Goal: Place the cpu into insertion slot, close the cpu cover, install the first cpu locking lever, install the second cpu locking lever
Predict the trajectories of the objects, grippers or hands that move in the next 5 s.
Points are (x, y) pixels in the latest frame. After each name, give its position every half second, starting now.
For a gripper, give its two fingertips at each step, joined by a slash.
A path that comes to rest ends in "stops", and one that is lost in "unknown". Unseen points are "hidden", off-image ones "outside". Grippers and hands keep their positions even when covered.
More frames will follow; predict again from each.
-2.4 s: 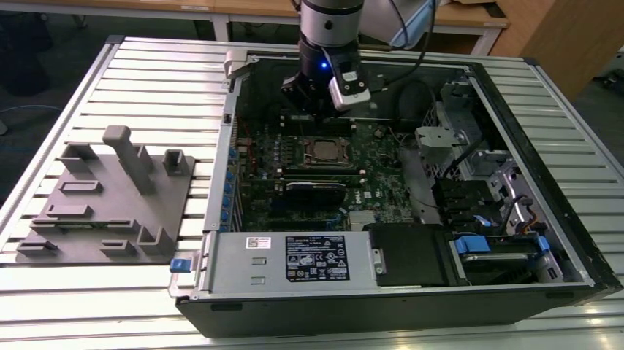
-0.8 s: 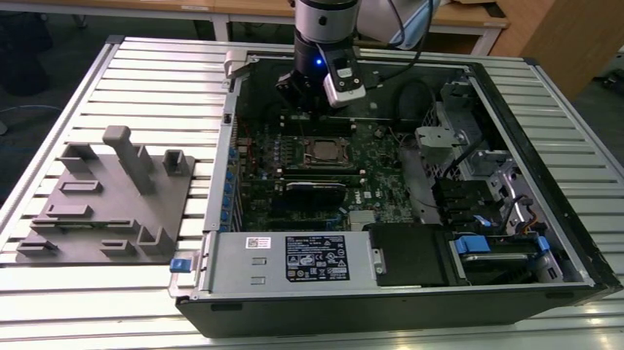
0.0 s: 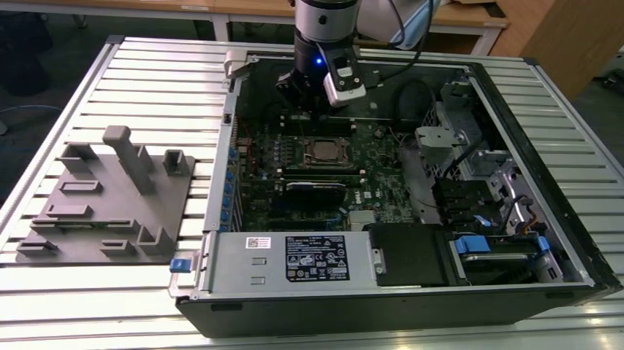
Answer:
gripper: (314, 134)/(314, 134) (314, 134)/(314, 134) (311, 134)/(311, 134) (307, 134)/(307, 134) (304, 135)/(304, 135) (301, 135)/(300, 135) (297, 135)/(297, 135) stops

